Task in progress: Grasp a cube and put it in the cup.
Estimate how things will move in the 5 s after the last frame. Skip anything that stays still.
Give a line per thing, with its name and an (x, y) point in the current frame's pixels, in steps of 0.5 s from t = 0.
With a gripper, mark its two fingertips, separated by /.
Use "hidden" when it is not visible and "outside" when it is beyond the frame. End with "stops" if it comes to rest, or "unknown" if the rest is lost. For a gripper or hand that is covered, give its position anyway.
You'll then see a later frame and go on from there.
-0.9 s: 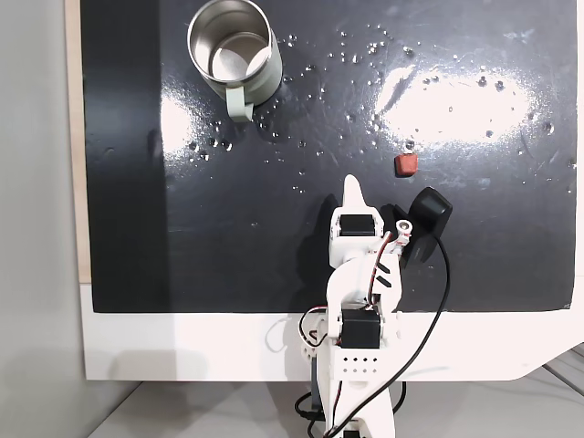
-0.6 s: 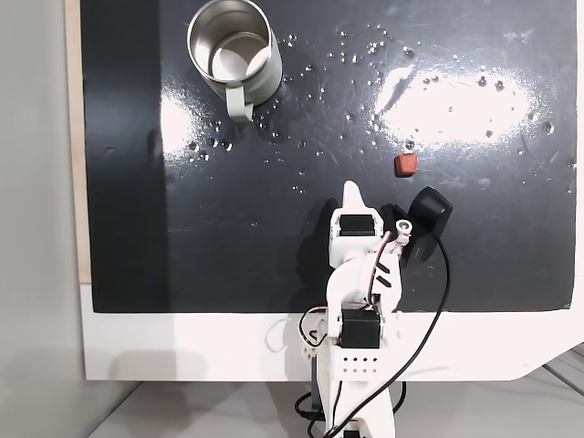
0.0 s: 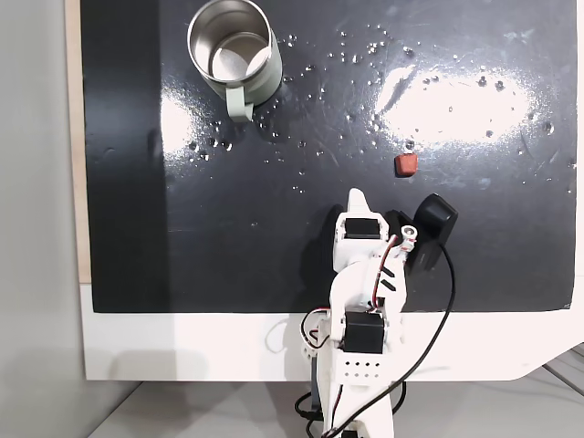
small red cube: (406, 164) (406, 164) (406, 164) (406, 164) (406, 164) (406, 164) (406, 164) (406, 164) (406, 164) (408, 171) (407, 176)
gripper: (360, 193)/(360, 193) (370, 186)/(370, 186) (414, 168)/(414, 168) (417, 157)/(417, 157) (424, 164)/(424, 164) (423, 174)/(416, 134) (417, 183)/(411, 139) (417, 183)/(412, 142) (412, 184)/(407, 146) (409, 183)/(406, 158) (409, 186)/(407, 173)

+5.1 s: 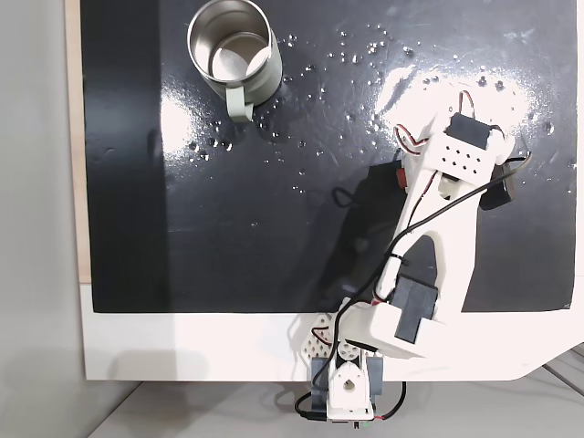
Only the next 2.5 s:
gripper: (410, 186)/(408, 174) (413, 165)/(412, 149) (417, 138)/(417, 120) (346, 67)/(343, 49) (247, 68)/(239, 52) (230, 54)/(223, 39)

